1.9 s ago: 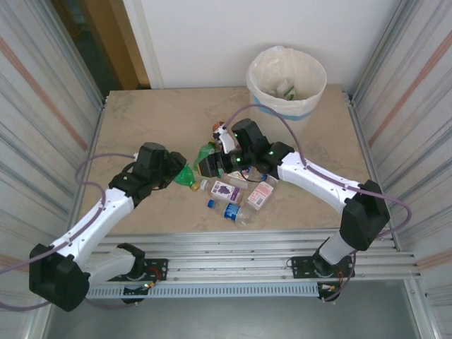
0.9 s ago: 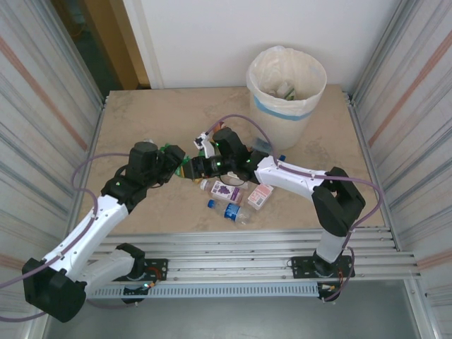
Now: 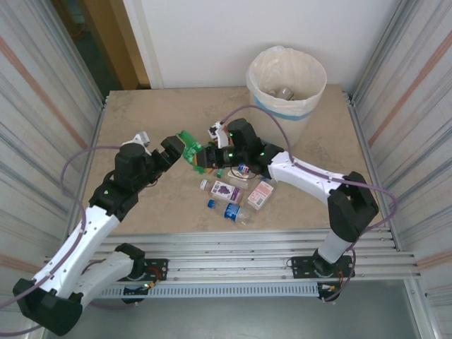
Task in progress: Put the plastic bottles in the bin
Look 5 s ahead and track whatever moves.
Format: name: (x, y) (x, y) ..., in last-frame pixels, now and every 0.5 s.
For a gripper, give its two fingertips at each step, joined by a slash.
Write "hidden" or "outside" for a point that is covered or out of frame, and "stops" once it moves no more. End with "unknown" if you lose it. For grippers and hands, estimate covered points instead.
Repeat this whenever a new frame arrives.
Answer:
green plastic bottle: (192, 150) (246, 90) (284, 65) (284, 72) (277, 88) hidden hidden hidden hidden hidden hidden
robot's left gripper: (167, 157)/(182, 142) (154, 157)/(170, 144) (155, 159)/(172, 147) (156, 160)/(174, 148) (158, 162)/(176, 150) (164, 159)/(186, 151) (178, 153)/(201, 152) (190, 154)/(213, 155) (197, 157)/(218, 159) (195, 160)/(213, 163) (197, 163)/(210, 165)
robot's right gripper: (194, 160)/(199, 159) (245, 104)/(251, 105) (284, 77)/(290, 79) (285, 72)/(291, 74) (282, 75)/(294, 78) (282, 71)/(301, 75) (299, 86)/(327, 91) (311, 130)/(340, 137) (313, 135)/(340, 144) stops

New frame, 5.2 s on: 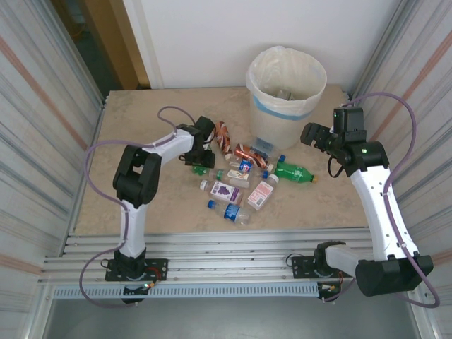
green plastic bottle: (203, 159) (192, 152) (196, 142) (206, 139) (216, 139) (238, 117) (269, 81) (293, 63) (305, 72) (303, 90) (299, 95)
robot's left gripper: (196, 164)/(209, 166) (186, 156)/(200, 158) (190, 150)/(204, 153) (214, 150)/(224, 156) (219, 151)/(229, 157) (212, 143)/(231, 154) (198, 139)/(219, 149) (195, 141)/(217, 148) (194, 142)/(217, 148) (195, 144)/(217, 148) (192, 142)/(215, 142)
robot's right gripper: (310, 133)/(337, 142) (299, 135)/(325, 142) (251, 126)/(273, 128) (220, 120)/(234, 118) (214, 125)/(222, 124) (223, 112)/(229, 112) (273, 63)/(281, 65) (296, 37)/(305, 38) (305, 51)/(314, 50) (298, 62)/(318, 59) (296, 62)/(321, 59)

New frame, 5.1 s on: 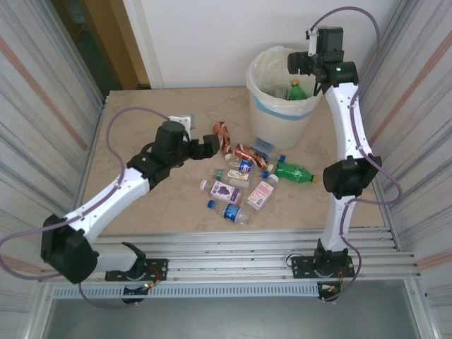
brown coffee bottle: (222, 138) (222, 138) (222, 138) (222, 138) (219, 139) (216, 141) (203, 145) (199, 144) (196, 142) stops
robot's left gripper: (193, 141)/(216, 140) (198, 138)/(221, 134) (207, 130)/(228, 125) (210, 132)/(230, 128) (208, 137)/(225, 134) (209, 138)/(220, 135) (198, 141)/(208, 137) (191, 136)/(201, 130) (191, 136)/(199, 129) (191, 134)/(198, 127) (189, 135)/(200, 125)
robot's right gripper: (295, 60)/(321, 57) (308, 75)/(339, 77) (318, 126)/(347, 133) (322, 132)/(351, 141) (322, 131)/(351, 141) (322, 131)/(351, 141) (310, 132)/(338, 140) (251, 137)/(274, 138) (206, 147)/(222, 147) (195, 152)/(205, 151) (195, 154)/(201, 153)

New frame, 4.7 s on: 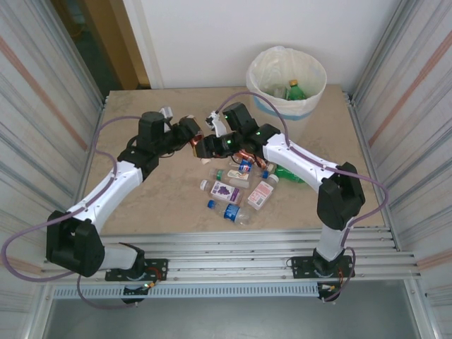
brown coffee bottle: (196, 138) (197, 139) (224, 105) (281, 62) (284, 62) (284, 66) (274, 84) stops
robot's left gripper: (191, 133)/(198, 126) (186, 135)/(200, 121) (167, 130)/(183, 120) (164, 137)/(181, 128) (164, 139)/(182, 130) (165, 140)/(182, 131) (165, 141)/(183, 131) (170, 153)/(191, 144) (185, 184)/(208, 176) (203, 208)/(226, 200) (214, 217)/(234, 206)
robot's right gripper: (194, 153)/(201, 153) (197, 154)/(203, 153) (223, 121)/(230, 121) (272, 79)/(280, 82) (282, 70)/(289, 74) (278, 77)/(285, 80) (273, 73)/(288, 78) (279, 68)/(301, 73) (290, 109)/(318, 112) (294, 148)/(322, 152) (293, 156)/(320, 160)

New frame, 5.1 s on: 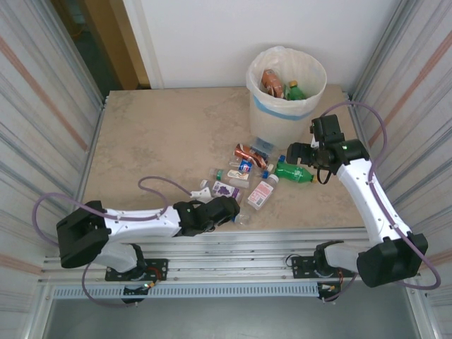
clear water bottle with blue label: (230, 212) (229, 215) (226, 213) (214, 193) (201, 173) (213, 128) (250, 73) (268, 63) (270, 74) (273, 86) (275, 88)
robot's left gripper: (215, 217)/(234, 207) (222, 219)/(239, 208) (224, 220)/(238, 210) (217, 215)/(227, 207) (194, 191)/(204, 184) (205, 126)/(216, 123) (246, 73)/(256, 71) (264, 62)/(273, 62) (262, 63)/(276, 63) (259, 62)/(277, 63) (250, 64)/(273, 70)

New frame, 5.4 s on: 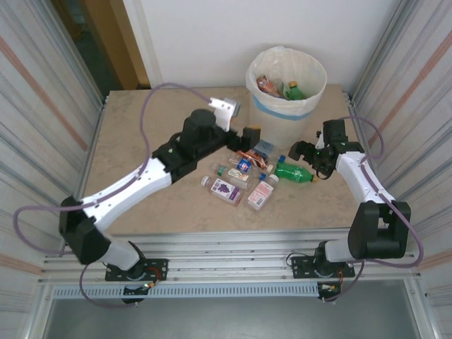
green plastic bottle: (295, 173) (295, 173) (293, 174) (290, 178) (288, 180) (289, 179) (292, 179) (295, 176) (302, 161) (303, 122) (303, 83)
robot's left gripper: (234, 117)/(258, 128) (195, 154)/(220, 159) (178, 176)/(203, 175) (176, 177)/(201, 175) (177, 178)/(201, 176) (177, 178)/(201, 176) (175, 180)/(199, 176) (174, 179)/(198, 175) stops
robot's right gripper: (293, 155)/(314, 165) (289, 159)/(309, 168) (286, 158)/(306, 168) (283, 169)/(303, 177) (280, 176)/(299, 183) (281, 172)/(297, 179) (284, 172)/(298, 179) (288, 172)/(300, 177) (299, 151)/(311, 156) (311, 104)/(324, 110) (307, 59)/(319, 65)

